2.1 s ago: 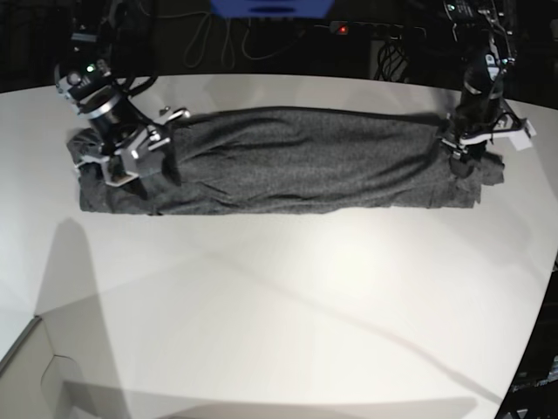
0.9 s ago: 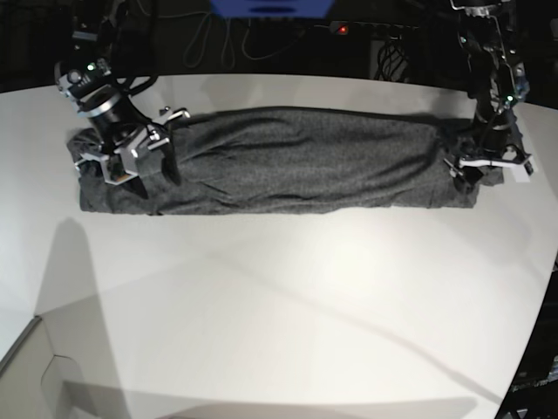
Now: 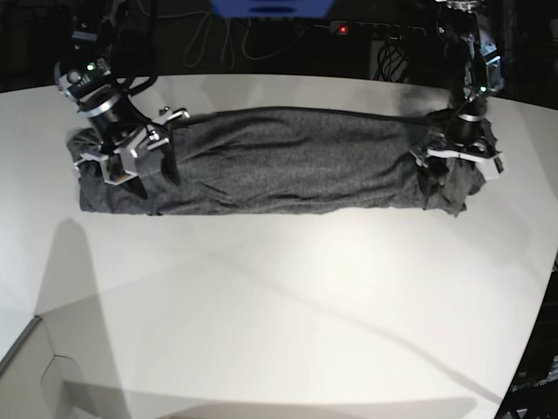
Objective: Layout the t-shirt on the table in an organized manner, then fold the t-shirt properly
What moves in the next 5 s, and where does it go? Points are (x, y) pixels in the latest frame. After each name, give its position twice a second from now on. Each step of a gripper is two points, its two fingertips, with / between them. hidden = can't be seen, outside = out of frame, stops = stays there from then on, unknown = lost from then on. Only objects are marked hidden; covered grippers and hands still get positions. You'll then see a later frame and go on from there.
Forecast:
grey t-shirt: (279, 164) (276, 164) (305, 166) (323, 168) (300, 171) (283, 172) (280, 172) (279, 172) (278, 172) (277, 172) (268, 168)
robot's left gripper: (451, 167)/(420, 184) (428, 169)/(409, 179) (429, 177)/(423, 180) (489, 220)/(483, 223) (401, 214)/(391, 212) (341, 211)/(331, 207) (319, 209)/(311, 204) (305, 201)/(298, 195) (303, 208)/(283, 190) (279, 200)/(260, 181) (360, 221)/(335, 210)
robot's right gripper: (176, 181)/(149, 193) (176, 181)/(149, 192) (176, 181)/(149, 192) (176, 178)/(149, 190) (167, 181)/(139, 192) (167, 181)/(139, 192) (167, 180)/(139, 190) (167, 181)/(139, 191) (167, 181)/(139, 191) (167, 185)/(139, 195) (166, 191)/(139, 202)

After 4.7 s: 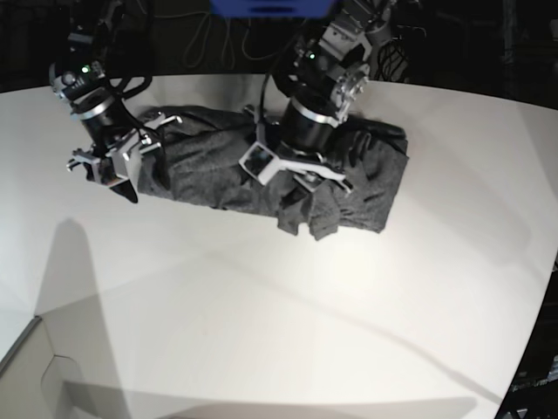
grey t-shirt: (277, 172) (261, 166) (246, 160) (233, 155) (233, 155) (233, 155) (233, 153) (233, 153) (249, 170) (260, 181) (263, 180)
robot's left gripper: (280, 203)/(259, 184) (427, 221)/(400, 221) (303, 180)/(279, 169) (244, 168)/(223, 150) (203, 168)/(184, 146) (273, 206)/(248, 194) (179, 160)/(164, 138) (302, 195)/(281, 180) (348, 210)/(326, 201) (351, 210)/(329, 200) (353, 210)/(331, 201)
robot's right gripper: (167, 185)/(139, 196) (167, 191)/(139, 202) (166, 195)/(138, 206) (148, 194)/(120, 203) (88, 211)/(61, 210) (91, 208)/(64, 208) (75, 204)/(49, 202) (75, 191)/(42, 187) (123, 147)/(91, 148) (137, 193)/(104, 193) (167, 195)/(137, 194)

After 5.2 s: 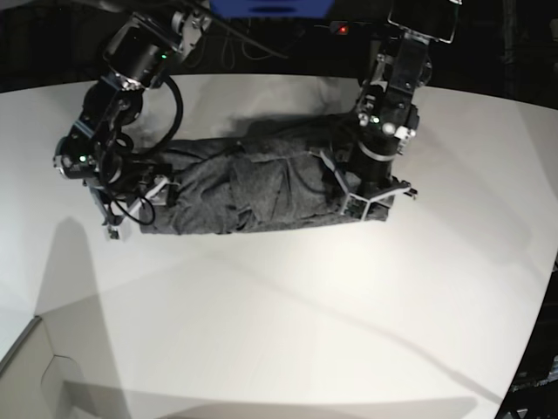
grey t-shirt: (265, 180) (261, 177) (251, 177) (253, 177) (276, 174) (318, 173) (310, 172) stops
robot's left gripper: (355, 211)/(332, 201) (356, 228)/(333, 218) (422, 205)/(396, 205) (411, 176)/(389, 180) (399, 179)/(377, 182) (384, 179)/(363, 182) (418, 169)/(396, 173) (480, 146)/(459, 153) (478, 144)/(457, 151) (479, 145)/(458, 151) (501, 148)/(480, 156)
robot's right gripper: (172, 197)/(142, 196) (160, 187)/(157, 187) (132, 198)/(129, 198) (146, 210)/(143, 211) (267, 209)/(264, 212) (393, 162)/(392, 165) (372, 187)/(370, 191) (362, 197)/(360, 200) (391, 183)/(370, 218) (345, 153)/(316, 186) (363, 77)/(346, 119)

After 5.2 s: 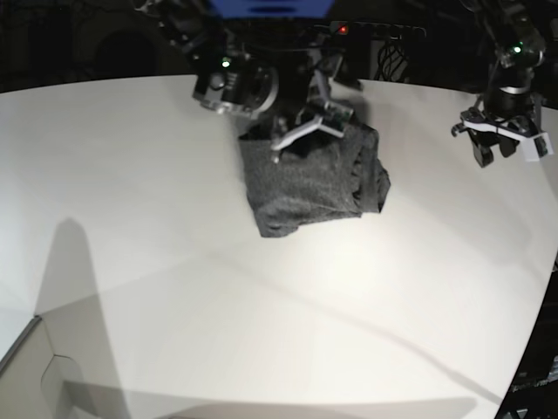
grey t-shirt: (310, 170) (310, 169) (310, 167) (310, 167) (310, 167) (310, 167) (306, 170) (282, 177) (252, 184) (230, 190) (215, 178)
robot's left gripper: (500, 155)/(479, 162) (430, 200)/(414, 206) (386, 202)/(370, 207) (362, 218)/(351, 222) (364, 235)/(363, 235) (387, 190)/(356, 202) (361, 170)/(328, 185) (309, 201)/(295, 205) (265, 222)/(259, 219) (227, 233)/(223, 227) (198, 218)/(196, 202)
robot's right gripper: (358, 89)/(340, 131) (288, 139)/(257, 173) (276, 127)/(245, 161) (274, 126)/(243, 160) (255, 135)/(222, 167) (254, 139)/(222, 171) (255, 144)/(222, 177) (226, 159)/(191, 188) (144, 189)/(104, 205) (89, 197)/(49, 203) (76, 182)/(37, 186)

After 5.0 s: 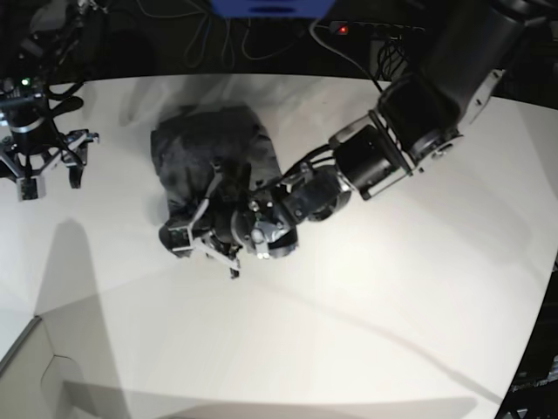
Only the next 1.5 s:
robot's left gripper: (199, 222)/(196, 202) (265, 334)/(243, 302) (482, 166)/(453, 164) (461, 60)/(461, 60)
robot's right gripper: (76, 183)/(37, 187) (80, 180)/(40, 184) (93, 143)/(58, 141) (36, 72)/(35, 72)

